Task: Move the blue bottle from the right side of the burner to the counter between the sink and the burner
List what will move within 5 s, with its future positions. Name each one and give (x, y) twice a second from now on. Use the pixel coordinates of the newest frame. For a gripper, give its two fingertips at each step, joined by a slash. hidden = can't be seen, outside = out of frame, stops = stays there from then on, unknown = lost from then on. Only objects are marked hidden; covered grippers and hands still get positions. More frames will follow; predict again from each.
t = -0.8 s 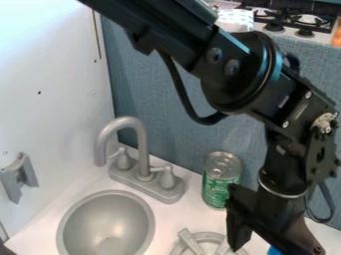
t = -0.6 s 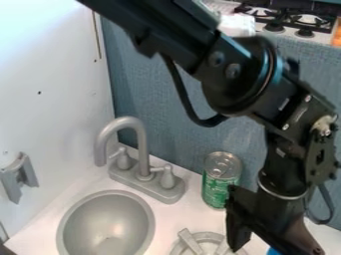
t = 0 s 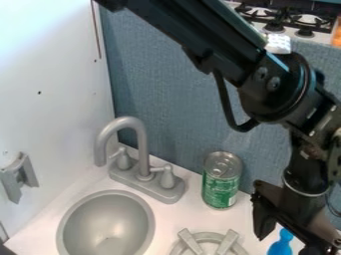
blue bottle: (279, 252) (279, 252) (279, 252) (279, 252) (273, 245) (236, 230) (189, 219) (170, 225) (163, 234) (156, 234) (155, 235)
black robot gripper: (260, 240)/(302, 253) (258, 235)/(293, 253) (265, 239)/(292, 253) (272, 243)/(291, 253) (265, 232)/(283, 244) (226, 216)/(244, 227) (178, 205)/(194, 215) (160, 210)/(175, 219) (152, 219)/(166, 226) (145, 218)/(158, 225) (143, 220)/(156, 226)

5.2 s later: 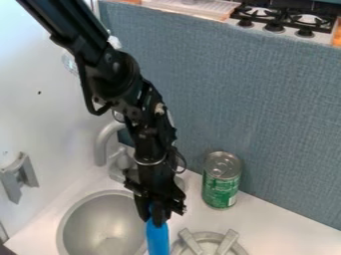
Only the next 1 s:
black robot gripper: (145, 221)/(158, 227) (143, 221)/(159, 228) (139, 220)/(169, 233)

